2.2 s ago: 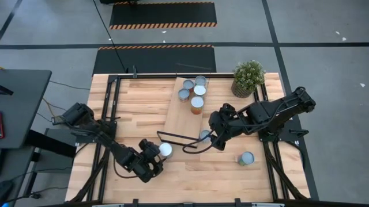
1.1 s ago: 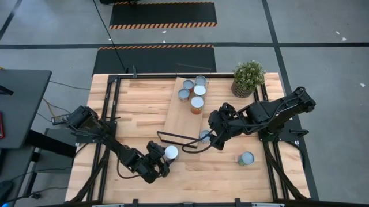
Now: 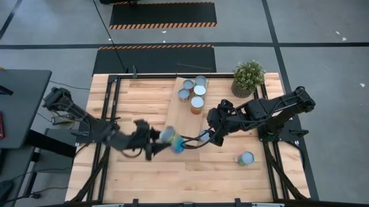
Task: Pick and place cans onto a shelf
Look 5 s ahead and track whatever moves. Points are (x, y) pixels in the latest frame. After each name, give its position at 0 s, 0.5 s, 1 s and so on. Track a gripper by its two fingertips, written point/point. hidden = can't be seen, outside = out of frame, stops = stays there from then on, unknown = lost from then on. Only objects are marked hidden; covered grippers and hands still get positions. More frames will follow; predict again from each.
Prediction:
blue and green can: (173, 140) (177, 111) (179, 106) (180, 108) (180, 110) (180, 112) (181, 111) (181, 109) (182, 103) stops
robot's left gripper: (169, 137)/(171, 146) (171, 101)/(177, 108) (175, 100)/(180, 108) (177, 103)/(181, 111) (177, 105)/(181, 113) (177, 107)/(180, 116) (178, 106)/(181, 115) (179, 105)/(182, 114) (175, 101)/(181, 110) (170, 99)/(178, 106) (168, 100)/(177, 105)
robot's right gripper: (206, 131)/(211, 115) (206, 127)/(212, 112) (205, 124)/(212, 110) (205, 124)/(213, 110) (205, 124)/(213, 110) (205, 124)/(212, 110) (195, 124)/(203, 110) (183, 120)/(190, 108) (179, 113)/(184, 103) stops

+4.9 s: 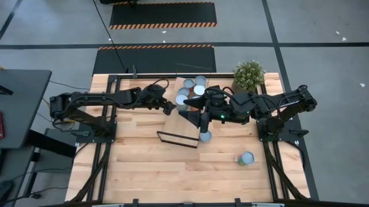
robot's left gripper: (167, 99)/(176, 105) (169, 98)/(178, 103) (171, 102)/(179, 110) (169, 93)/(177, 104) (172, 93)/(182, 100) (171, 95)/(178, 100) (172, 96)/(177, 100) (174, 96)/(176, 99) (176, 94)/(176, 96) (175, 94)/(175, 95) (170, 103)/(170, 105)
robot's right gripper: (179, 112)/(184, 102) (179, 112)/(184, 101) (177, 106)/(181, 96) (177, 113)/(182, 100) (192, 110)/(197, 98) (204, 108)/(209, 96) stops

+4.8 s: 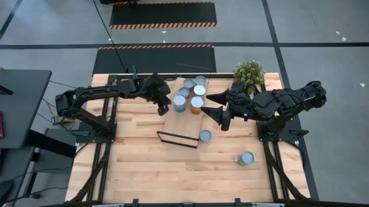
pink and teal can: (246, 159) (246, 159) (246, 159) (246, 159) (246, 159) (246, 159) (246, 159) hidden hidden (200, 119) (197, 118)
robot's left gripper: (171, 101)/(171, 102) (171, 106)/(171, 108) (174, 97)/(174, 99) (174, 109)/(175, 111) (173, 113)/(176, 120) (173, 123)/(175, 130) (173, 123)/(175, 130) (172, 121)/(174, 128) (163, 110)/(165, 117) (157, 105)/(159, 112) (146, 105)/(148, 112)
robot's right gripper: (201, 108)/(206, 97) (201, 108)/(206, 97) (200, 107)/(206, 96) (211, 125)/(218, 113) (230, 149)/(236, 137) (237, 158)/(247, 149) (241, 162)/(252, 154) (239, 158)/(247, 150) (221, 131)/(227, 123) (196, 124)/(201, 115) (192, 128)/(197, 119)

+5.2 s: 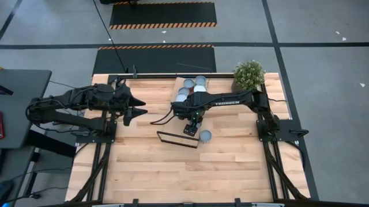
robot's right gripper: (192, 130)/(197, 120) (193, 128)/(198, 116) (194, 123)/(199, 111) (193, 124)/(196, 111) (192, 120)/(196, 107) (193, 119)/(198, 105) (197, 134)/(200, 119) (214, 143)/(217, 131) (211, 143)/(215, 131) (203, 144)/(207, 132) (201, 142)/(205, 133)

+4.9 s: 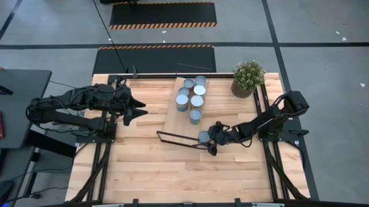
short silver can: (205, 137) (208, 131) (196, 130) (196, 132) (195, 133) (195, 133) (191, 133) (188, 133) stops
robot's left gripper: (146, 106)/(148, 112) (146, 106)/(148, 112) (146, 106)/(148, 113) (147, 105)/(148, 112) (147, 107)/(148, 113) (147, 107)/(148, 113) (147, 106)/(148, 113) (149, 107)/(150, 114) (143, 104)/(143, 109) (134, 101)/(134, 104) (140, 104)/(139, 106)
robot's right gripper: (201, 143)/(205, 133) (205, 137)/(209, 128) (192, 135)/(196, 125) (191, 138)/(195, 127) (194, 136)/(197, 125) (204, 135)/(207, 123) (200, 133)/(205, 121) (207, 130)/(213, 120) (215, 116)/(220, 107) (224, 109)/(227, 104) (229, 106)/(231, 103)

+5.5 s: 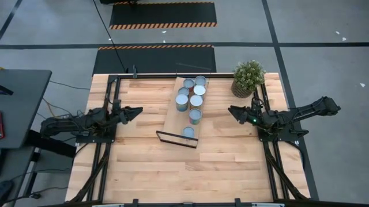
robot's left gripper: (143, 108)/(143, 110) (145, 116)/(144, 125) stops
robot's right gripper: (228, 107)/(231, 105) (225, 131)/(225, 119) (225, 131)/(225, 119) (228, 124)/(228, 113) (232, 119)/(231, 108) (229, 123)/(229, 112) stops

